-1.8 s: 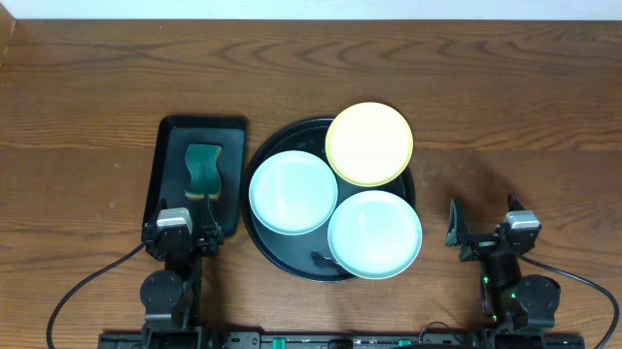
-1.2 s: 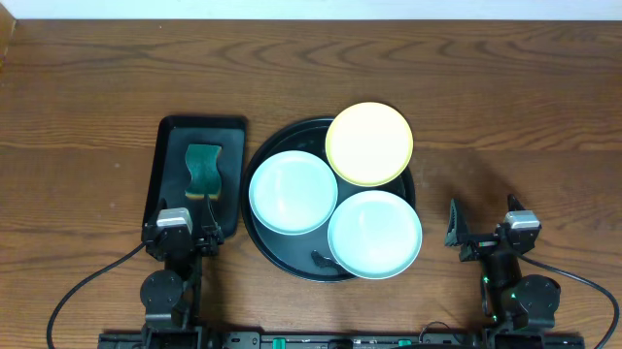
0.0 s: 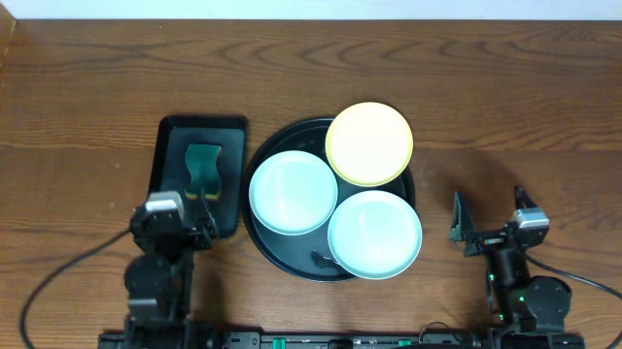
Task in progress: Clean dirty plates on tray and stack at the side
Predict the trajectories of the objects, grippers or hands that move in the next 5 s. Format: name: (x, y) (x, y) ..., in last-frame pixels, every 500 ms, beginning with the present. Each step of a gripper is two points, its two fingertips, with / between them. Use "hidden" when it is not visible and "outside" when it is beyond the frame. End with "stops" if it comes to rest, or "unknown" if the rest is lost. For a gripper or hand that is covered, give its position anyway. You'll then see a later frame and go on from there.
robot's left gripper: (159, 188)/(201, 186) (151, 148)/(196, 148) (173, 137)/(213, 137) (183, 138)/(220, 138) (179, 131)/(218, 130) (157, 135)/(197, 128) (160, 141)/(198, 135) (177, 153)/(212, 146) (196, 166)/(215, 164) (201, 167)/(217, 167) (190, 167)/(205, 165)
robot's right gripper: (461, 192)/(515, 187) (461, 146)/(516, 140) (444, 112)/(491, 112) (402, 117)/(431, 120) (331, 161)/(353, 160) (330, 187)/(340, 186) (332, 185)/(332, 185) stops

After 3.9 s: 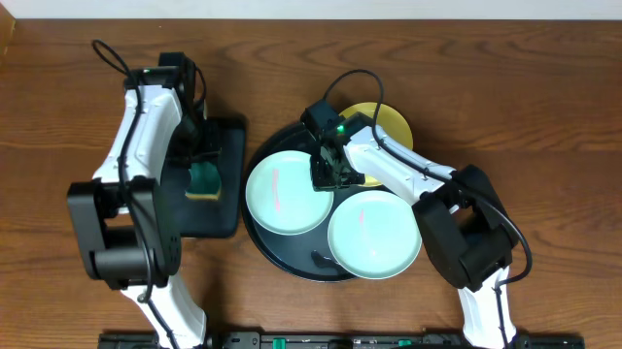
green and yellow sponge: (203, 172) (203, 172) (203, 172) (203, 172) (203, 174) (200, 167) (250, 180) (269, 194) (289, 195) (287, 195) (280, 195)
robot's left gripper: (194, 164)/(215, 161) (201, 168)/(216, 168) (190, 168)/(206, 166) (198, 174)/(213, 171) (205, 174)/(207, 174) (200, 159)/(203, 159) (254, 170)/(256, 170) (269, 193)/(271, 193) (298, 189)/(300, 189) (275, 183)/(277, 183) (274, 191)/(276, 191)

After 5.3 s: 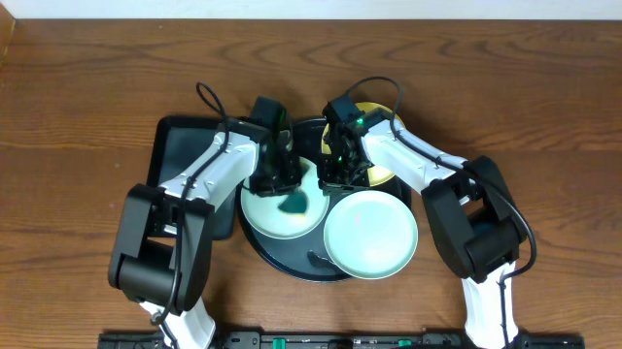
green and yellow sponge: (294, 195) (294, 197) (295, 198) (275, 179) (249, 157) (202, 154) (195, 156) stops
mint green plate: (285, 197) (285, 197) (285, 197) (284, 195) (284, 193) (291, 182) (298, 164) (302, 143) (321, 117) (320, 123) (338, 131)
robot's left gripper: (293, 192)/(295, 191) (266, 184)/(268, 183) (295, 199)/(297, 199) (277, 178)/(279, 178) (244, 145)/(246, 144) (189, 143)/(192, 142) stops
robot's right gripper: (326, 193)/(326, 193) (325, 193)/(325, 193) (325, 193)/(325, 193) (325, 193)/(325, 193) (325, 192)/(325, 192) (331, 169)/(331, 169) (341, 150)/(341, 150) (342, 137)/(342, 137) (374, 118)/(374, 118) (369, 121)/(369, 121) (362, 125)/(362, 125)

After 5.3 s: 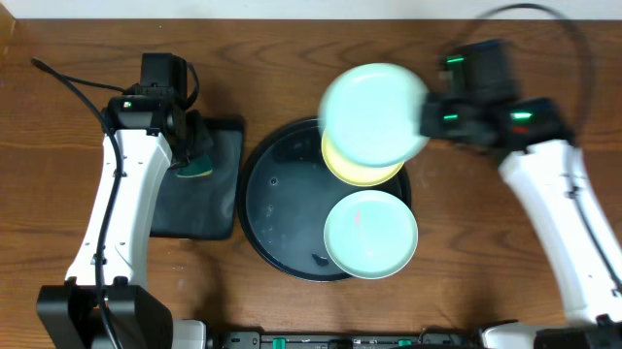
mint green plate: (374, 114) (492, 136) (468, 168) (463, 174) stops
mint green plate: (370, 235) (370, 235) (370, 235) (370, 235) (370, 235) (370, 235) (361, 231) (350, 227) (339, 223) (319, 213) (295, 203)
robot's right gripper: (432, 114)/(432, 114) (538, 154)/(538, 154) (513, 181)/(513, 181) (507, 187)/(510, 188) (469, 166)/(483, 170) (401, 200)/(420, 196) (406, 221)/(414, 220) (400, 222)/(406, 221) (387, 214)/(387, 214) (342, 180)/(342, 180) (335, 197)/(341, 198)

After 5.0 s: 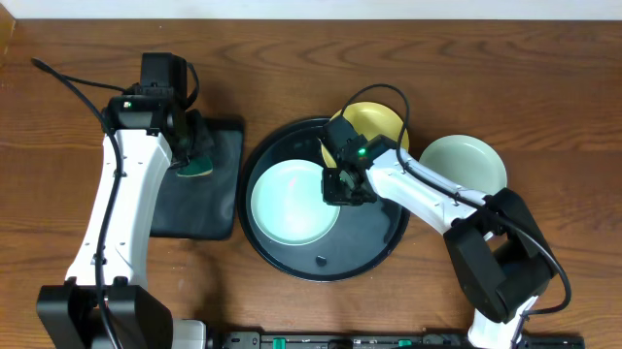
green and yellow sponge: (195, 157) (209, 162) (248, 176) (262, 183) (271, 187) (279, 191) (278, 194) (274, 197) (275, 201) (294, 207) (297, 193)
robot's left gripper: (187, 146)/(190, 145) (194, 148)/(197, 147) (243, 167)/(245, 166) (282, 187)/(284, 187) (301, 198)/(303, 198) (278, 186)/(280, 186) (289, 206)/(291, 207) (293, 185)/(295, 185) (264, 199)/(267, 199) (306, 200)/(308, 200) (297, 188)/(299, 188)

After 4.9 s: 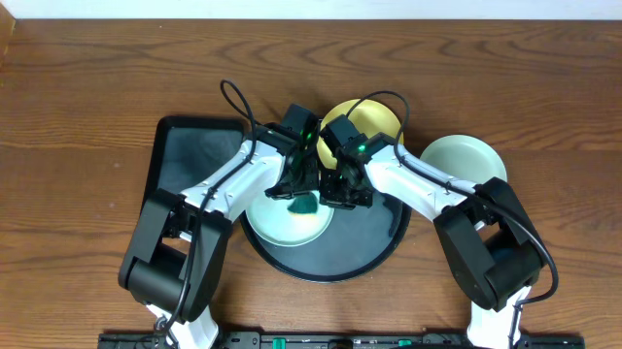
green and yellow sponge: (304, 196) (265, 182) (221, 166) (213, 167) stops
mint green plate: (290, 204) (289, 201) (293, 197) (308, 177) (320, 153) (322, 117) (328, 121) (325, 161) (395, 136) (475, 147) (465, 169)
robot's left gripper: (301, 190)/(303, 190) (255, 170)/(257, 169) (207, 153)/(209, 152) (203, 156)/(205, 154) stops
robot's right gripper: (332, 204)/(332, 204) (332, 204)/(332, 204) (334, 198)/(334, 198) (351, 164)/(351, 164) (365, 146)/(365, 146) (368, 125)/(368, 125) (373, 130)/(373, 130) (372, 145)/(372, 145) (452, 136)/(452, 136) (523, 162)/(523, 162) (506, 175)/(516, 180)

